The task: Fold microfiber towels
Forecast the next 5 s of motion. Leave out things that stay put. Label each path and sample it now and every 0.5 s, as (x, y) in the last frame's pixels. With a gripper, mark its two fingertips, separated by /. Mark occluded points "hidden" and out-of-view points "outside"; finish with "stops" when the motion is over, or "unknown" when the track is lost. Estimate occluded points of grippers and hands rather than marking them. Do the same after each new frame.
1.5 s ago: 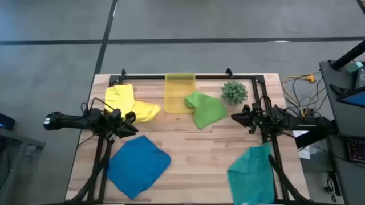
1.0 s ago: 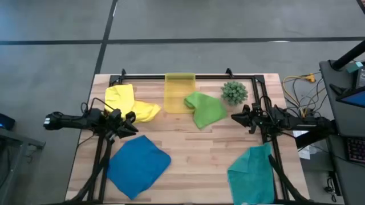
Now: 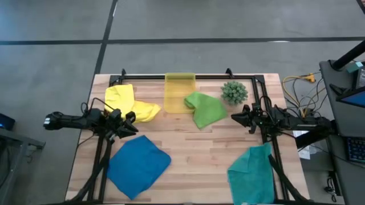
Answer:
robot's left gripper: (142, 133)/(140, 135) (142, 133)/(140, 135) (142, 133)/(140, 135) (139, 111)/(138, 112) (131, 95)/(130, 96) (131, 93)/(130, 95) (146, 101)/(147, 103) (156, 107)/(157, 110) (158, 113)/(159, 115) (158, 114)/(159, 116) (161, 113)/(161, 115)
robot's right gripper: (231, 117)/(230, 116) (231, 117)/(230, 116) (232, 116)/(231, 115) (245, 91)/(243, 91) (233, 84)/(233, 84) (201, 90)/(202, 88) (212, 129)/(212, 126) (223, 130)/(221, 122) (226, 120)/(224, 114) (225, 121)/(224, 117) (226, 117)/(226, 117)

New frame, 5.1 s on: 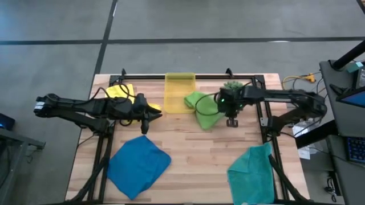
green microfiber towel: (206, 109) (203, 105) (200, 102) (200, 95) (200, 88) (195, 94) (190, 97) (186, 94) (191, 102) (196, 103) (202, 107)
robot's left gripper: (163, 112)/(163, 114) (183, 109)/(184, 112) (191, 103)/(191, 107) (187, 95)/(190, 105) (186, 92)/(191, 104) (186, 92)/(187, 93) (171, 72)/(171, 72) (176, 77)/(176, 77) (177, 87)/(177, 87) (176, 85)/(179, 93) (178, 98)/(179, 106)
robot's right gripper: (225, 115)/(225, 115) (214, 98)/(214, 98) (206, 89)/(206, 89) (204, 77)/(204, 77) (204, 72)/(204, 72) (204, 77)/(204, 77) (209, 84)/(209, 84) (214, 86)/(214, 86) (213, 92)/(213, 92) (217, 83)/(217, 83) (215, 84)/(215, 84)

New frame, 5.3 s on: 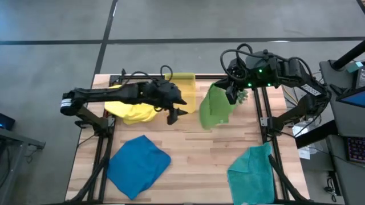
green microfiber towel: (215, 108) (205, 114) (209, 117) (211, 119) (209, 119) (208, 120) (206, 119) (205, 116) (204, 115) (203, 113) (199, 107)
robot's left gripper: (187, 104)/(188, 112) (193, 106)/(193, 114) (196, 120)/(194, 126) (203, 97)/(202, 105) (206, 106)/(203, 113) (204, 113)/(201, 119) (205, 118)/(202, 124) (200, 121)/(198, 127) (196, 124)/(195, 128) (186, 123)/(186, 123) (174, 99)/(174, 99)
robot's right gripper: (215, 84)/(215, 84) (217, 95)/(217, 95) (219, 97)/(219, 97) (218, 97)/(218, 97) (216, 97)/(216, 97) (214, 97)/(214, 97) (213, 92)/(213, 92) (213, 91)/(213, 91) (214, 88)/(214, 88) (219, 91)/(219, 91) (225, 87)/(225, 87)

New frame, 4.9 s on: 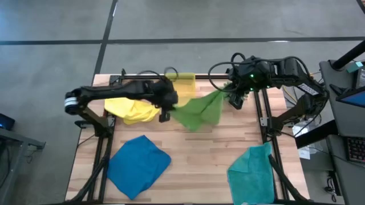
green microfiber towel: (200, 110) (194, 91) (189, 82) (191, 110) (192, 125) (193, 138) (192, 142) (192, 145) (192, 147) stops
robot's left gripper: (176, 108)/(176, 108) (163, 65)/(163, 65) (162, 91)/(162, 91) (165, 125)/(165, 125) (166, 142)/(166, 142) (168, 157)/(168, 157) (165, 162)/(165, 162) (163, 163)/(163, 166) (161, 165)/(160, 170) (160, 173)/(160, 178) (156, 171)/(156, 176)
robot's right gripper: (224, 89)/(224, 89) (227, 64)/(227, 64) (224, 93)/(224, 93) (227, 133)/(227, 133) (229, 150)/(229, 150) (228, 166)/(228, 166) (228, 169)/(228, 168) (228, 168)/(228, 168) (227, 168)/(227, 168) (226, 169)/(226, 169) (229, 176)/(229, 172)

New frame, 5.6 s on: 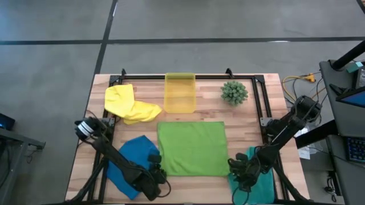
green microfiber towel: (193, 149) (193, 149) (193, 149) (193, 149) (192, 148) (192, 148) (192, 152) (191, 151) (190, 146) (189, 143) (189, 142)
robot's left gripper: (162, 170)/(161, 175) (161, 169)/(159, 174) (160, 171)/(160, 171) (160, 171)/(160, 171) (160, 172)/(160, 172) (160, 172)/(160, 172) (159, 175)/(159, 175) (158, 171)/(158, 171) (153, 155)/(153, 155) (155, 141)/(155, 141) (159, 136)/(159, 136)
robot's right gripper: (233, 181)/(233, 176) (233, 181)/(233, 178) (232, 183)/(232, 180) (229, 186)/(228, 182) (228, 178)/(226, 172) (227, 173)/(227, 172) (229, 178)/(229, 178) (229, 173)/(229, 173) (225, 157)/(225, 157) (224, 145)/(224, 145) (224, 138)/(224, 138)

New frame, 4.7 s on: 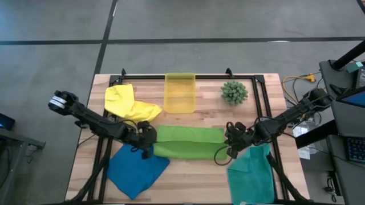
blue microfiber towel: (137, 166) (137, 166) (137, 166) (137, 166) (137, 166) (137, 166) (136, 167) (124, 176) stops
robot's left gripper: (157, 141)/(157, 141) (159, 134)/(159, 134) (160, 128)/(160, 128) (160, 127)/(160, 127) (159, 118)/(161, 122) (155, 143)/(155, 144) (148, 157)/(148, 157) (116, 174)/(116, 174) (131, 163)/(131, 163) (153, 138)/(153, 138) (166, 137)/(166, 137)
robot's right gripper: (225, 142)/(225, 142) (224, 135)/(224, 135) (224, 132)/(224, 132) (223, 132)/(223, 132) (219, 129)/(221, 126) (206, 138)/(207, 136) (205, 138)/(206, 136) (206, 142)/(207, 140) (204, 143)/(205, 141) (204, 145)/(204, 143) (211, 143)/(212, 141)

